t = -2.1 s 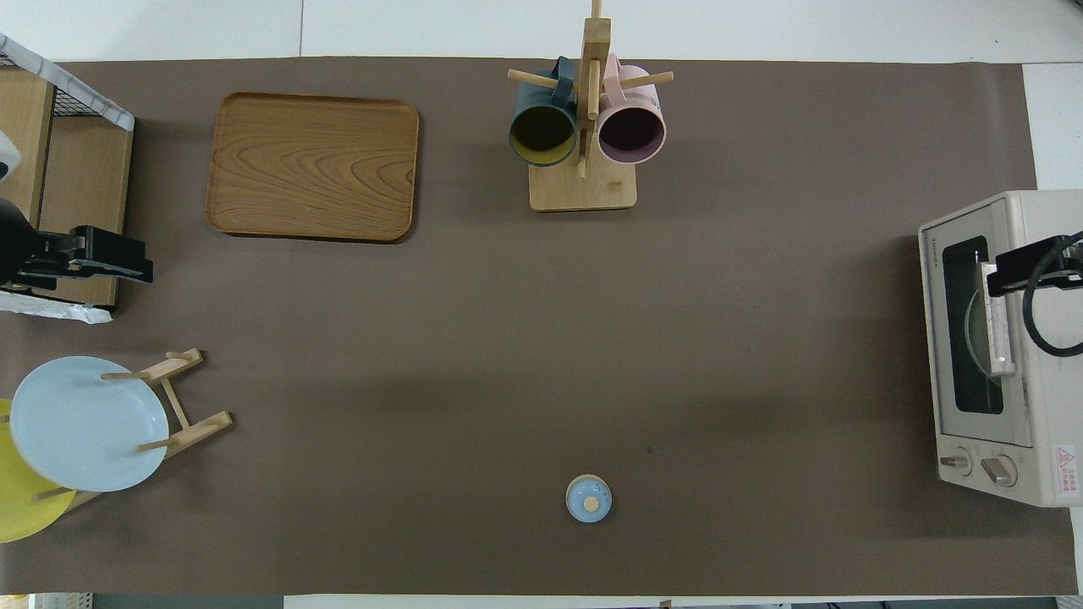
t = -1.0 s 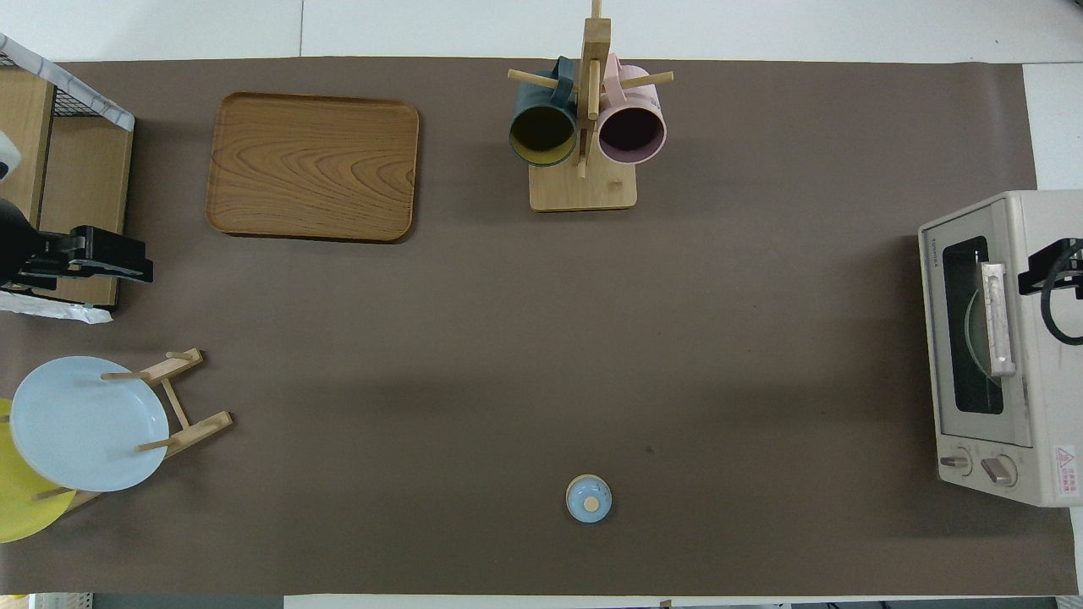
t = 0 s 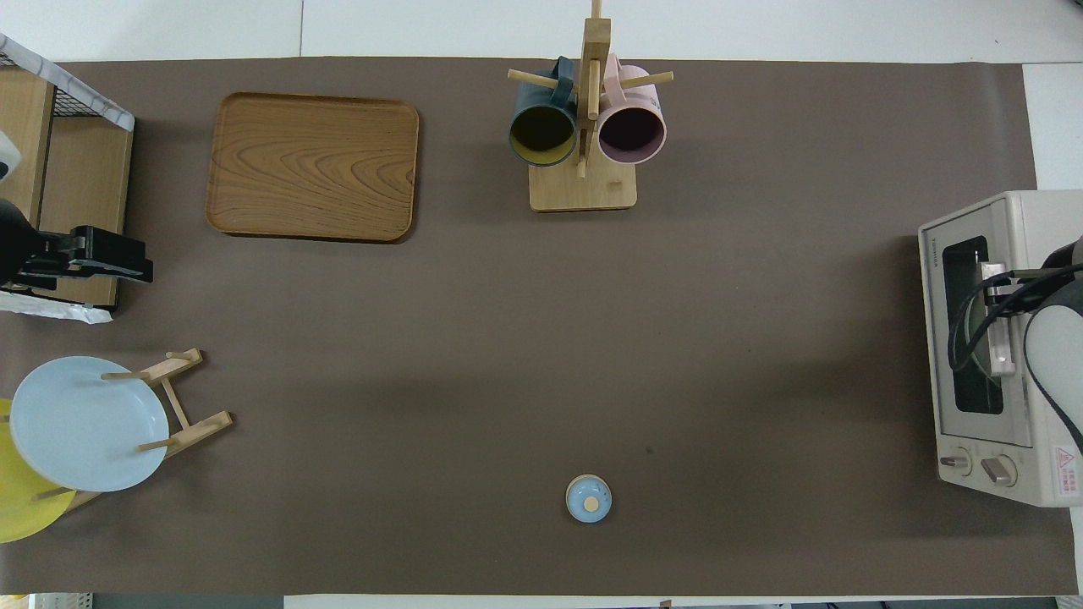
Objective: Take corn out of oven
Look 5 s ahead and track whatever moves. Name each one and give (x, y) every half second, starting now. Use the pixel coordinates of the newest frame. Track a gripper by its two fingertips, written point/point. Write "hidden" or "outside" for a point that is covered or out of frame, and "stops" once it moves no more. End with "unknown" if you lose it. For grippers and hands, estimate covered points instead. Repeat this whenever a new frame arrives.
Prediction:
oven door with glass window: (976, 321) (976, 321) (966, 322) (945, 323) (911, 325) (893, 327) (879, 330) stops
robot's right gripper: (1008, 309)/(1007, 309) (998, 315)/(998, 315) (989, 314)/(988, 314) (939, 313)/(939, 313) (871, 315)/(871, 315) (841, 312)/(840, 312) (815, 315)/(814, 315) (804, 307)/(803, 307) (799, 285)/(789, 285) (891, 314)/(838, 309) (922, 333)/(877, 328)

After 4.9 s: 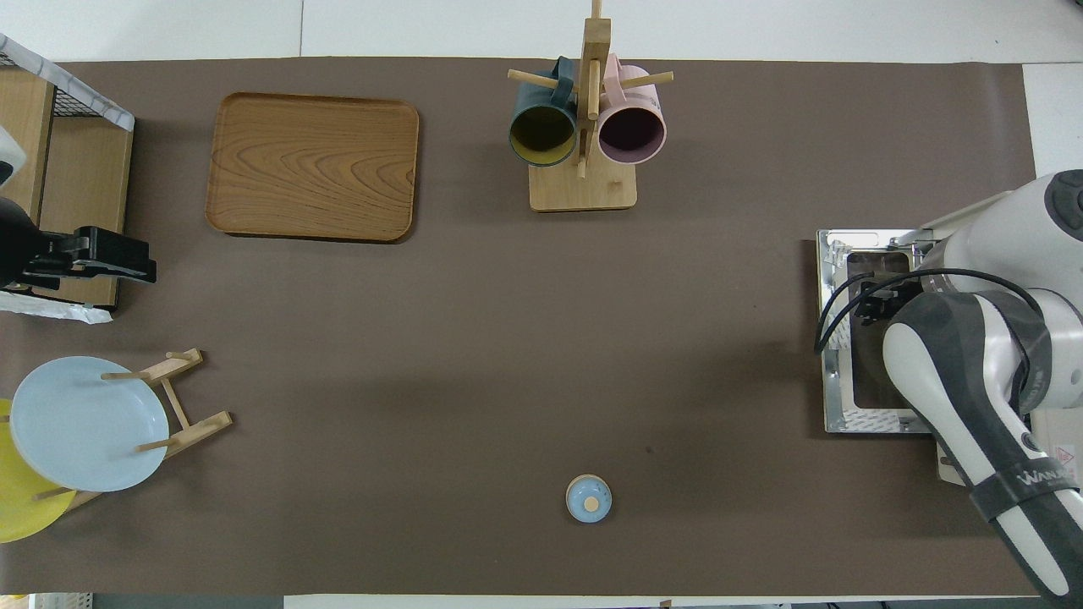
light green plate: hidden (965, 322) (965, 328) hidden hidden (618, 320) (591, 328) stops
yellow corn cob: hidden hidden hidden hidden hidden (640, 325) (602, 330) (595, 330) stops
robot's left gripper: (143, 269)/(52, 276) (145, 268)/(54, 276) (147, 269)/(55, 276) (147, 269)/(56, 276) (146, 268)/(55, 276) (143, 267)/(51, 275) (140, 267)/(48, 276) (143, 268)/(51, 276) (218, 283)/(130, 285) (408, 314)/(328, 316) (578, 353)/(509, 353)
robot's right gripper: (919, 330)/(873, 324) (915, 344)/(877, 340) (909, 348)/(905, 348) (872, 340)/(870, 341) (734, 320)/(732, 321) (571, 326)/(570, 326) (534, 331)/(522, 329) (550, 314)/(511, 311) (682, 303)/(663, 302) (759, 342)/(750, 341) (814, 347)/(804, 346)

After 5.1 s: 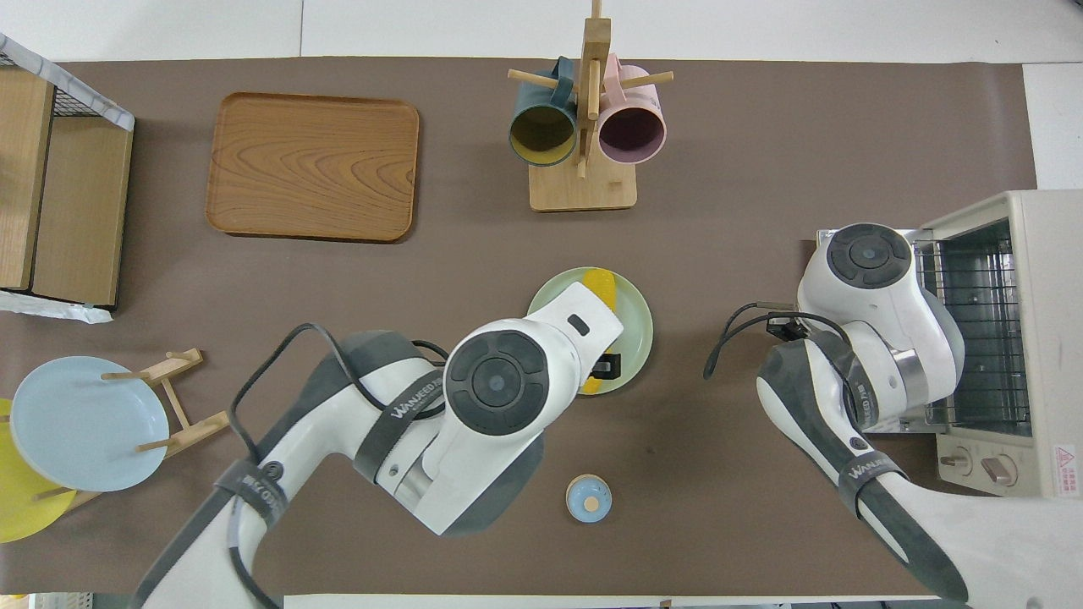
oven door with glass window: (875, 332) (892, 328) (976, 321) stops
yellow corn cob: (592, 330) (592, 330) (592, 330) (587, 327) (541, 302) (408, 223) (323, 147) (300, 141) (306, 152) stops
robot's left gripper: (594, 357)/(525, 356) (619, 316)/(557, 310) (617, 320)/(558, 310) (606, 315)/(570, 309) (567, 278)/(530, 276) (390, 199)/(351, 201) (339, 130)/(304, 135) (315, 126)/(281, 128) (326, 136)/(272, 136) (255, 127)/(190, 129) (119, 199)/(27, 202)
robot's right gripper: (816, 347)/(806, 345) (859, 343)/(845, 343) (1010, 342)/(989, 343) (1038, 328)/(1003, 331) (1059, 318)/(998, 319) (1069, 302)/(969, 297) (1068, 308)/(965, 305) (1043, 298)/(939, 303) (1060, 297)/(956, 298) (1064, 296)/(960, 296) (1070, 288)/(969, 285)

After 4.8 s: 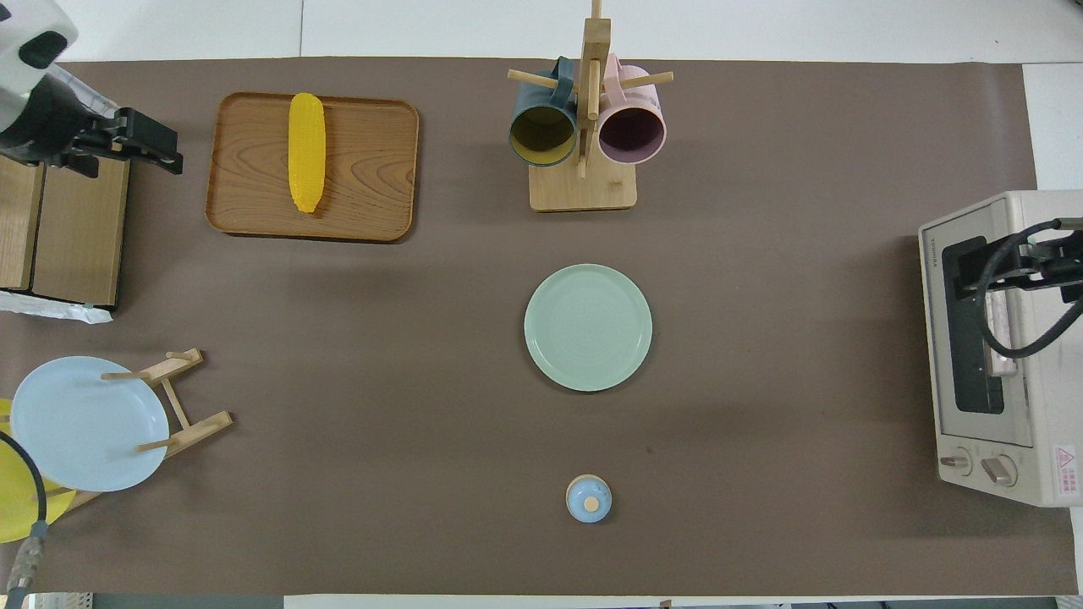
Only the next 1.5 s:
robot's left gripper: (174, 159)/(94, 163) (42, 187)/outside (55, 229)/outside (100, 294)/(6, 299)

